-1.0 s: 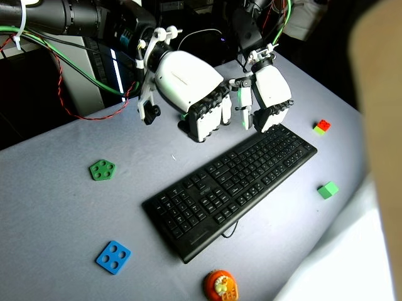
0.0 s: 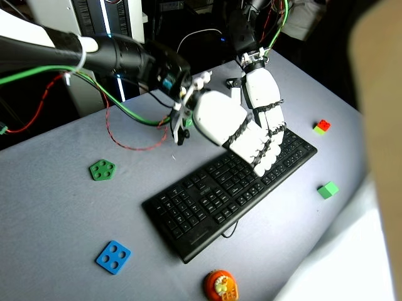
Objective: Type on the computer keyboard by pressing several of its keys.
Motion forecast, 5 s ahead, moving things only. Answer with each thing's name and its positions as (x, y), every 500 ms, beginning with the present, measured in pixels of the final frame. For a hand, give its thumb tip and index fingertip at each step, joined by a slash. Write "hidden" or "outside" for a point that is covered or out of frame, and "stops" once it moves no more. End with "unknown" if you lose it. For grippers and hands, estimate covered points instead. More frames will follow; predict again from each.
left white robot hand: (231, 135)/(277, 152) (231, 137)/(268, 149) (230, 140)/(260, 146) (230, 142)/(258, 152) (231, 143)/(261, 162) (230, 142)/(262, 163) (228, 135)/(266, 160) (226, 133)/(264, 157) (225, 132)/(264, 156) (225, 132)/(265, 157) (225, 132)/(266, 160)
right white robot hand: (237, 117)/(266, 139) (238, 118)/(265, 141) (238, 120)/(263, 143) (238, 121)/(261, 146) (238, 122)/(260, 148) (240, 122)/(263, 148) (238, 116)/(266, 147) (242, 123)/(272, 155) (245, 128)/(272, 160) stops

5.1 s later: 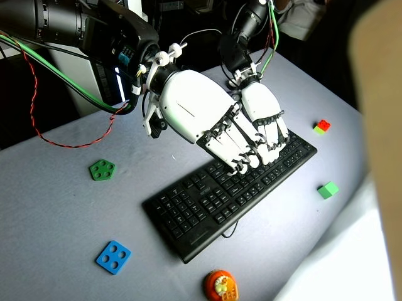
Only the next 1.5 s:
left white robot hand: (225, 132)/(266, 161) (225, 129)/(263, 151) (224, 129)/(262, 151) (224, 124)/(261, 145)
right white robot hand: (246, 132)/(270, 161) (248, 132)/(274, 162) (249, 130)/(281, 159) (253, 127)/(286, 152)

